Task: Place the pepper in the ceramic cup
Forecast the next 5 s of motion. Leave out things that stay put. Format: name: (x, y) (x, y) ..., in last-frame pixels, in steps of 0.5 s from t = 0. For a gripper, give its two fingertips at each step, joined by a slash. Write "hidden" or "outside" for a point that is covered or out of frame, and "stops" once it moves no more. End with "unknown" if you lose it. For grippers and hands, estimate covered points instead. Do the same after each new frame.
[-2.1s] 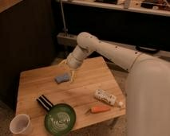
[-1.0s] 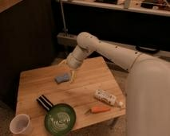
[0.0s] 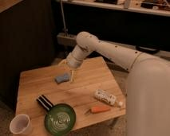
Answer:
robot's right gripper: (69, 82)/(58, 68) (77, 81)/(65, 65) (93, 88)/(83, 70) (96, 102)/(88, 83) (98, 111)/(92, 92) (97, 115)/(92, 96) (96, 115)/(91, 97) (96, 115)/(91, 97) (96, 116)/(91, 98) (95, 115)/(90, 99) (92, 110)/(90, 104)

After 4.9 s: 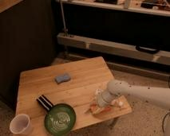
orange pepper: (99, 109) (96, 105) (88, 99) (70, 90) (46, 94) (29, 102) (26, 104) (19, 109) (13, 116) (10, 125) (10, 128)
robot's right gripper: (93, 111)/(90, 103) (90, 107)/(89, 106) (81, 99)/(81, 98) (62, 90)/(62, 89) (37, 96)/(36, 95) (21, 110)/(19, 109) (18, 111)/(17, 111) (16, 112)/(15, 112) (2, 124)/(1, 123) (2, 133)/outside outside

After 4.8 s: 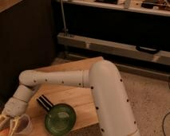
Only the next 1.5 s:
orange pepper: (8, 130) (14, 126) (17, 123) (22, 123)
robot's right gripper: outside outside (22, 134)/outside (21, 133)/outside

